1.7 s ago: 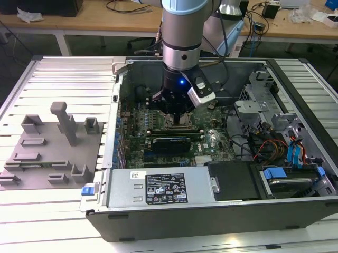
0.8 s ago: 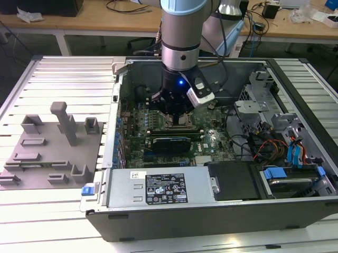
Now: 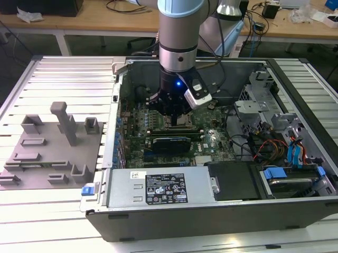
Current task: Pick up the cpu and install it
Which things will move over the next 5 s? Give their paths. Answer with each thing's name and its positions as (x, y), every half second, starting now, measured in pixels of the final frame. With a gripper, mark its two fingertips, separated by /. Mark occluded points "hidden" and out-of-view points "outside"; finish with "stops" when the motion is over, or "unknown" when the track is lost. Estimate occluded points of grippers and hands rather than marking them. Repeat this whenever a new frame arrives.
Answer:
gripper: (173, 124)/(173, 124) (173, 125)/(172, 125) (172, 125)/(172, 125) (172, 125)/(171, 125) (171, 125)/(171, 125) (170, 126)/(170, 126) (168, 127)/(168, 127) stops

